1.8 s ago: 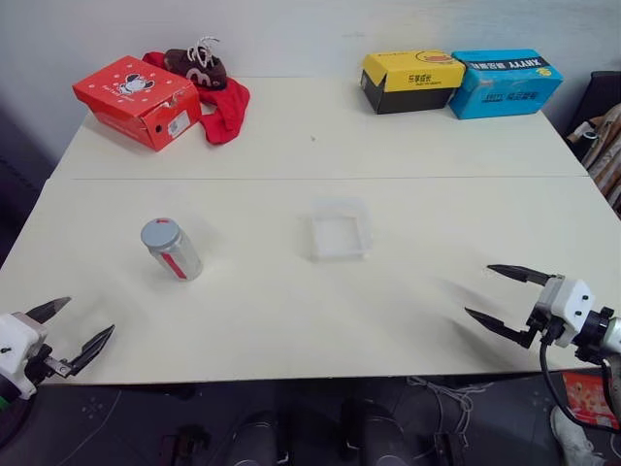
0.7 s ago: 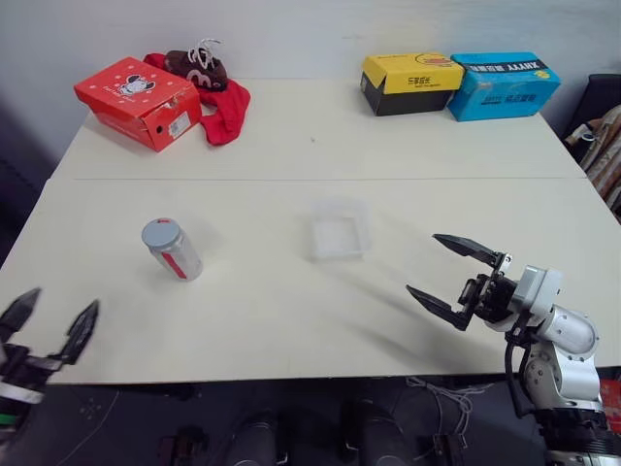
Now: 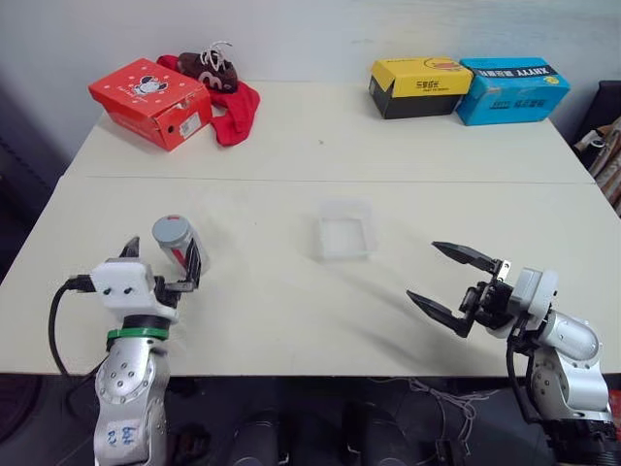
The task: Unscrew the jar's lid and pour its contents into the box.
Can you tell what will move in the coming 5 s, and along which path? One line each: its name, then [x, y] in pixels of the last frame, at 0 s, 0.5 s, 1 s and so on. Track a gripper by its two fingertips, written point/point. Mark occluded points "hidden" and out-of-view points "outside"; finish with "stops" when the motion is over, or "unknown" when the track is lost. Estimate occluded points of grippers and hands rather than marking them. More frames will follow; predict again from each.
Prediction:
silver jar with red stripe: [181, 247] [182, 247] [188, 245] [189, 220] [248, 213] [295, 226] [299, 236] [303, 246] [308, 246] [310, 238] [311, 233]
gray jar lid: [171, 230] [173, 230] [180, 228] [176, 200] [238, 190] [291, 202] [296, 213] [301, 224] [307, 223] [308, 215] [310, 209]
left gripper: [138, 236]/[192, 238] [150, 232]/[200, 229] [164, 230]/[205, 227] [177, 203]/[216, 206] [253, 195]/[279, 214] [308, 207]/[326, 236] [312, 218]/[329, 250] [317, 229]/[333, 265] [323, 228]/[339, 265] [323, 219]/[340, 254] [324, 214]/[341, 247]
right gripper: [432, 243]/[407, 290] [434, 251]/[408, 299] [436, 248]/[408, 294] [423, 225]/[397, 272] [334, 169]/[309, 218] [282, 154]/[259, 201] [280, 179]/[270, 224] [278, 203]/[280, 246] [280, 201]/[282, 247] [280, 184]/[274, 235] [281, 173]/[269, 227]

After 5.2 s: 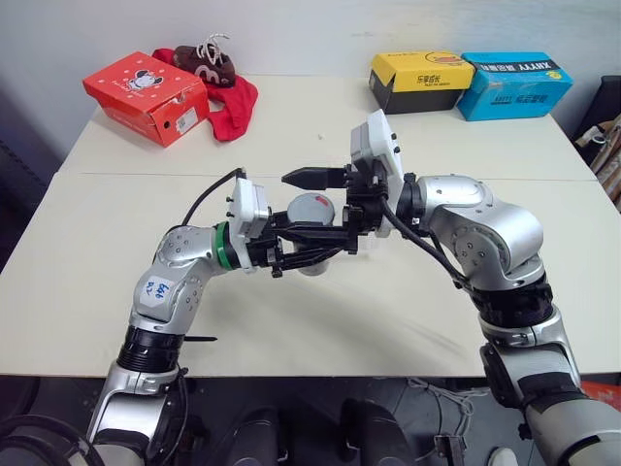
silver jar with red stripe: [311, 235] [309, 233] [305, 233] [305, 236] [307, 239] [310, 240] [288, 228] [298, 190] [322, 161] [342, 156] [359, 151]
gray jar lid: [310, 212] [307, 210] [302, 211] [304, 213] [307, 216] [314, 203] [466, 235] [502, 265] [506, 275] [516, 280] [521, 281]
left gripper: [325, 216]/[343, 249] [323, 212]/[341, 245] [319, 212]/[337, 245] [319, 215]/[337, 248] [321, 217]/[340, 250] [323, 217]/[342, 250] [300, 209]/[317, 236] [310, 177]/[326, 199] [334, 148]/[345, 171] [361, 141]/[361, 164] [389, 148]/[382, 157]
right gripper: [281, 179]/[271, 230] [301, 181]/[298, 231] [315, 171]/[312, 222] [296, 160]/[291, 218] [286, 183]/[281, 233] [291, 181]/[292, 215] [463, 216]/[442, 234] [520, 234]/[486, 252] [518, 221]/[477, 254] [487, 225]/[449, 263] [488, 233]/[448, 266]

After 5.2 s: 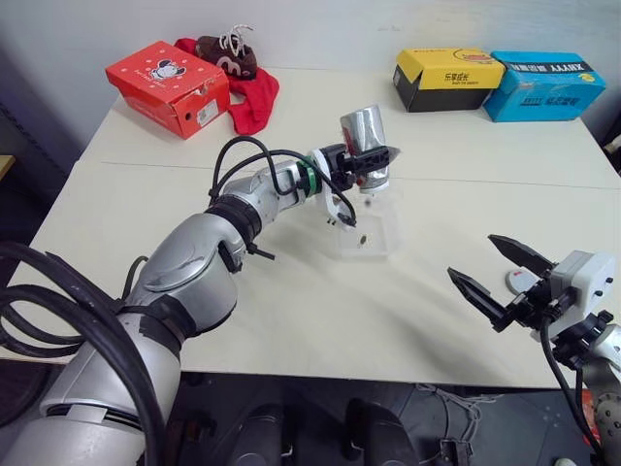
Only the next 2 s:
silver jar with red stripe: [366, 149] [353, 155] [262, 181] [181, 210] [119, 238]
gray jar lid: [523, 282] [517, 278] [503, 270] hidden hidden
small olive-brown oval piece: [363, 240] [356, 229] [346, 228] stops
small dark brown chunk: [368, 203] [352, 247] [342, 244] stops
left gripper: [400, 150]/[390, 154] [384, 144]/[374, 148] [265, 164]/[286, 172] [171, 193]/[205, 197] [93, 217]/[147, 217]
right gripper: [488, 236]/[447, 268] [481, 239]/[442, 271] [463, 230]/[429, 271] [440, 233]/[412, 279] [421, 240]/[400, 288]

